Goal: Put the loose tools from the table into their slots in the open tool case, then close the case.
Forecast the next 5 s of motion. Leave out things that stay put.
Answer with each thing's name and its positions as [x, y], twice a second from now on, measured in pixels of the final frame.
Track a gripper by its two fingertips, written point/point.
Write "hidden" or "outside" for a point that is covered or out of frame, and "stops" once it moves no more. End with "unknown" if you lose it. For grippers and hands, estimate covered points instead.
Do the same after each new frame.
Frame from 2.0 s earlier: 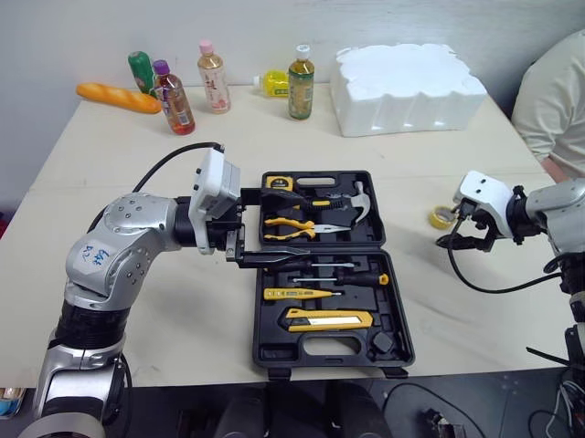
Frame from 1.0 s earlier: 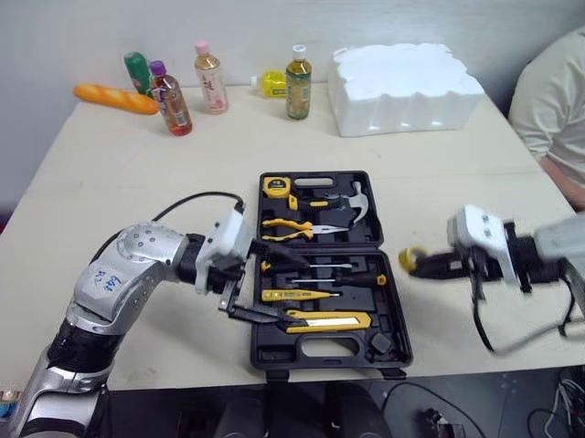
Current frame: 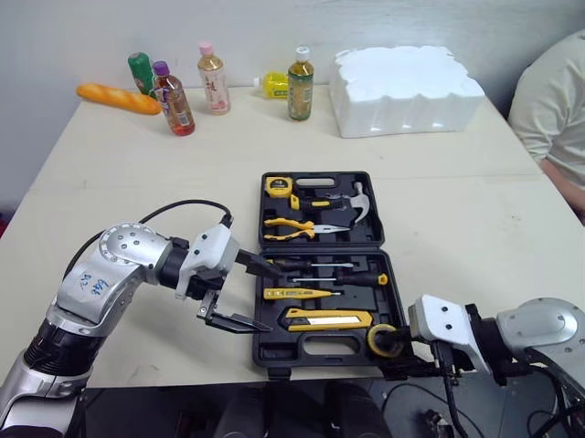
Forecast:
yellow tape roll: [384, 340] [386, 340] [387, 341] [389, 343] [389, 343] [395, 344] [402, 332] [392, 333] [389, 332] stops
black plastic tool case: [328, 272] [331, 272] [333, 272] [335, 273] [334, 273] [339, 271] [343, 266] [336, 264] [334, 263] stops
left gripper: [285, 276]/[273, 330] [296, 273]/[281, 329] [303, 269]/[284, 324] [304, 265]/[287, 319] [270, 251]/[265, 290] [248, 245]/[248, 250] [276, 245]/[275, 251] [274, 241]/[273, 246] [277, 225]/[277, 230] [279, 216]/[279, 221] [279, 217]/[279, 222]
right gripper: [378, 339]/[376, 355] [374, 340]/[372, 350] [373, 339]/[371, 347] [375, 337]/[373, 344] [399, 294]/[399, 299] [413, 245]/[412, 249] [394, 238]/[394, 243] [389, 239]/[389, 244] [382, 224]/[382, 229] [377, 215]/[377, 220] [375, 216]/[375, 222]

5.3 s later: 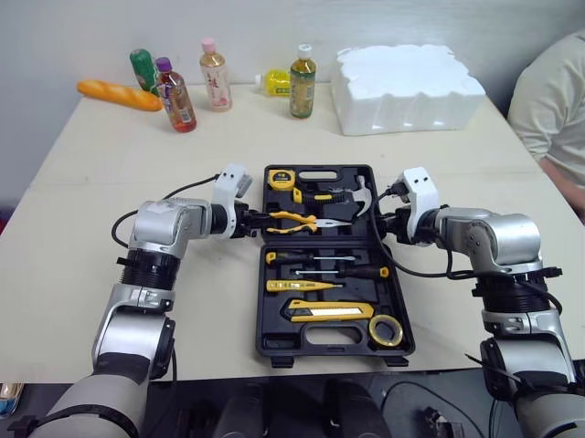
yellow tape roll: [386, 331] [398, 325] [379, 283] hidden hidden hidden hidden hidden hidden hidden hidden
black plastic tool case: [330, 263] [337, 258] [335, 192] [331, 218] [326, 245] [324, 255] [329, 259] [332, 263] [332, 265] [331, 280] [336, 289]
left gripper: [279, 217]/[279, 223] [279, 216]/[279, 222] [271, 167]/[273, 172] [238, 192]/[240, 198] [204, 217]/[207, 224] [237, 200]/[238, 204] [266, 199]/[267, 203] [273, 206]/[274, 209] [278, 209]/[279, 214] [274, 242]/[273, 248] [277, 243]/[275, 248]
right gripper: [374, 217]/[374, 223] [376, 216]/[376, 222] [387, 172]/[386, 177] [411, 235]/[410, 242] [435, 298]/[434, 306] [409, 327]/[409, 334] [398, 306]/[398, 311] [407, 299]/[407, 304] [405, 303]/[406, 308] [398, 293]/[399, 299] [421, 298]/[422, 304]

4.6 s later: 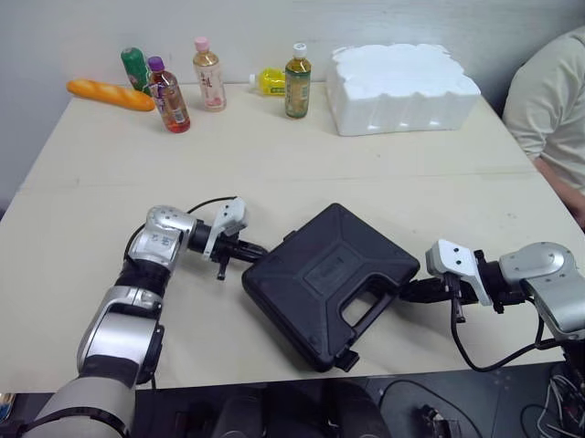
left gripper: [271, 253]/[270, 258] [278, 241]/[277, 245] [371, 251]/[368, 255] [384, 255]/[381, 261] [383, 258]/[380, 264] [382, 260]/[379, 266] [361, 254]/[358, 259] [330, 311]/[326, 316] [324, 332]/[319, 337] [314, 300]/[307, 316] [298, 244]/[290, 277]
right gripper: [398, 289]/[399, 296] [427, 300]/[428, 306] [423, 289]/[422, 295] [414, 284]/[413, 288] [404, 271]/[403, 276] [395, 265]/[394, 270] [419, 293]/[418, 299] [390, 351]/[390, 357] [365, 358]/[364, 365] [388, 323]/[382, 342] [441, 276]/[427, 314]

